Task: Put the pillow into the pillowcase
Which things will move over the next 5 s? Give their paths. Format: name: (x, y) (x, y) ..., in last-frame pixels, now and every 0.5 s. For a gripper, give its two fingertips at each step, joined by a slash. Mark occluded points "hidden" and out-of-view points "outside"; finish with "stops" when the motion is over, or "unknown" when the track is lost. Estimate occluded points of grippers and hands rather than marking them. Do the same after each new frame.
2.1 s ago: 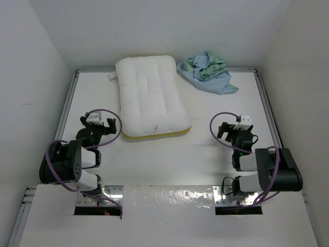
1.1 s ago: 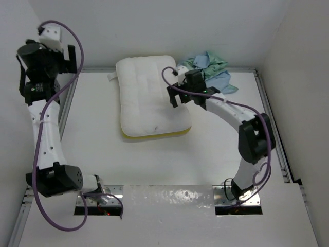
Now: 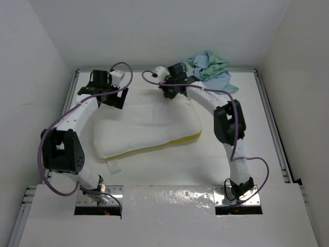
white pillow with yellow edge: (145, 124) (120, 132) (118, 132) (118, 132) (118, 131) stops
blue and green pillowcase: (208, 74) (208, 74) (206, 77) (201, 107) (198, 137) (198, 136) (200, 126) (200, 123) (200, 122) (204, 122) (205, 122)
robot's left gripper: (106, 98)/(122, 104) (104, 106)/(120, 112) (99, 100)/(116, 106) (95, 92)/(113, 97) (164, 113)/(172, 128) (177, 114)/(178, 117) (175, 118)/(175, 119) (176, 112)/(177, 112) (175, 102)/(176, 103) (167, 85)/(179, 96) (130, 97)/(135, 112)
robot's right gripper: (165, 95)/(165, 95) (162, 92)/(176, 88) (191, 81)/(203, 81) (206, 106)/(212, 105) (203, 136)/(214, 136) (197, 148)/(203, 147) (204, 55)/(220, 60) (201, 125)/(219, 127) (219, 133)/(220, 133) (224, 125)/(243, 128) (188, 92)/(199, 87)

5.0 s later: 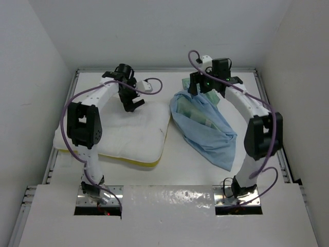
white pillow with yellow edge: (116, 130) (116, 128) (116, 132) (121, 135) (147, 132) (149, 123) (149, 122) (147, 122) (148, 118) (150, 112) (154, 111)
blue and green pillowcase: (205, 122) (205, 122) (205, 122) (205, 122) (206, 121) (205, 117) (205, 115) (205, 113) (205, 111) (205, 108) (208, 108)
robot's left gripper: (129, 96)/(134, 111) (138, 111)/(139, 115) (133, 112)/(133, 114) (134, 116)/(135, 117) (163, 112)/(164, 114) (162, 101)/(163, 101) (154, 90)/(167, 96) (178, 116)/(177, 137) (167, 142)/(166, 147) (178, 113)/(178, 115) (181, 124)/(181, 126)
robot's right gripper: (189, 91)/(201, 86) (184, 98)/(192, 94) (188, 106)/(195, 102) (196, 103)/(196, 103) (191, 97)/(192, 97) (193, 116)/(193, 116) (188, 105)/(205, 102) (221, 123)/(237, 128) (221, 131)/(223, 131) (210, 127)/(210, 127) (202, 136)/(217, 132)

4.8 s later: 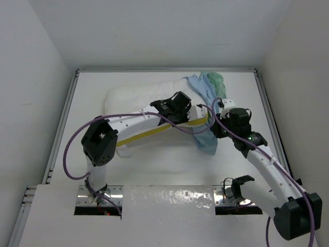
white pillow with yellow edge: (153, 111) (154, 111) (155, 111) (155, 111) (155, 111) (154, 111) (152, 110) (152, 111) (152, 111) (171, 120) (185, 124)
blue and green pillowcase: (207, 108) (208, 109) (209, 109) (209, 109) (208, 109) (208, 108) (208, 107) (208, 107) (208, 107) (180, 88) (157, 87)
robot's left gripper: (178, 117)/(179, 119) (182, 124)/(182, 125) (183, 124)/(184, 126) (183, 124)/(184, 125) (183, 123)/(184, 125) (183, 120)/(184, 121) (183, 116)/(184, 117) (169, 94)/(178, 107) (101, 78)/(116, 79) (122, 113)/(132, 118) (152, 116)/(160, 126)
robot's right gripper: (211, 128)/(212, 128) (212, 126)/(227, 127) (212, 123)/(224, 124) (214, 114)/(228, 111) (219, 122)/(220, 122) (197, 121)/(198, 121) (186, 121)/(186, 121) (186, 123)/(199, 121) (197, 101)/(197, 101) (178, 95)/(179, 95) (165, 93)/(173, 93)

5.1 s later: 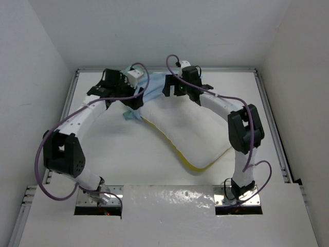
white pillow with yellow edge: (188, 124) (188, 124) (186, 122) (177, 112) (170, 107) (170, 111) (170, 111) (161, 118) (154, 131) (164, 129) (169, 129)
blue and green pillowcase: (152, 89) (149, 85) (149, 84) (138, 84) (121, 95) (120, 105) (118, 105) (117, 103) (125, 98) (144, 93) (147, 94)
robot's left gripper: (135, 98)/(145, 106) (125, 114)/(137, 121) (137, 116)/(138, 117) (142, 109)/(142, 110) (146, 124)/(147, 129) (134, 92)/(142, 99) (134, 78)/(143, 83) (140, 80)/(141, 80) (163, 83)/(164, 83) (171, 108)/(171, 114) (114, 104)/(121, 110)
robot's right gripper: (164, 91)/(179, 89) (165, 126)/(179, 114) (169, 128)/(176, 123) (164, 101)/(165, 101) (147, 104)/(158, 106) (173, 91)/(179, 91) (168, 86)/(182, 83) (162, 89)/(163, 89) (158, 105)/(159, 105) (180, 95)/(186, 98) (169, 99)/(181, 95)

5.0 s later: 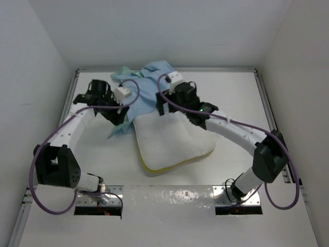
white pillow with yellow edge: (170, 129) (169, 126) (163, 105) (155, 99) (149, 106) (148, 108) (148, 108) (147, 105) (149, 101) stops
blue and green pillowcase: (147, 94) (151, 91) (146, 84) (137, 83) (132, 87) (130, 89) (131, 91) (138, 92) (147, 92) (149, 90) (149, 90)
robot's left gripper: (113, 112)/(123, 121) (120, 129)/(124, 132) (133, 122)/(133, 123) (130, 119)/(130, 120) (119, 116)/(125, 130) (156, 86)/(163, 97) (157, 88)/(158, 89) (169, 86)/(169, 87) (172, 102)/(172, 103) (127, 84)/(136, 95) (87, 119)/(98, 126)
robot's right gripper: (157, 105)/(174, 98) (139, 140)/(154, 131) (138, 98)/(139, 98) (136, 84)/(136, 84) (131, 112)/(147, 106) (174, 93)/(189, 92) (169, 108)/(181, 110) (160, 105)/(161, 105) (168, 92)/(168, 92) (166, 110)/(177, 105) (194, 124)/(199, 123)

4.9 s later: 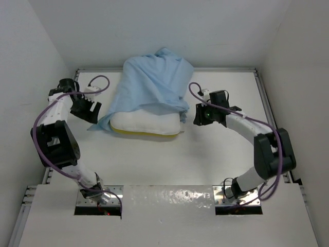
white pillow with yellow edge: (150, 99) (150, 99) (149, 97) (148, 92) (147, 63) (147, 71) (145, 72) (147, 69) (161, 54) (149, 81) (136, 108)
blue and green pillowcase: (149, 90) (149, 90) (150, 88) (149, 84) (147, 64) (138, 75) (136, 76) (139, 74) (161, 61) (147, 86) (133, 111)
robot's left gripper: (86, 116)/(98, 122) (89, 126)/(101, 132) (89, 123)/(99, 127) (102, 100)/(102, 100) (94, 36)/(95, 37) outside outside outside outside outside (74, 33)/(75, 33)
robot's right gripper: (193, 122)/(197, 121) (185, 121)/(190, 122) (182, 118)/(182, 118) (181, 109)/(181, 109) (190, 69)/(191, 69) (193, 28)/(213, 18) (147, 70)/(160, 49) (170, 63)/(179, 58) outside (215, 3)/(216, 3) (163, 96)/(163, 96)

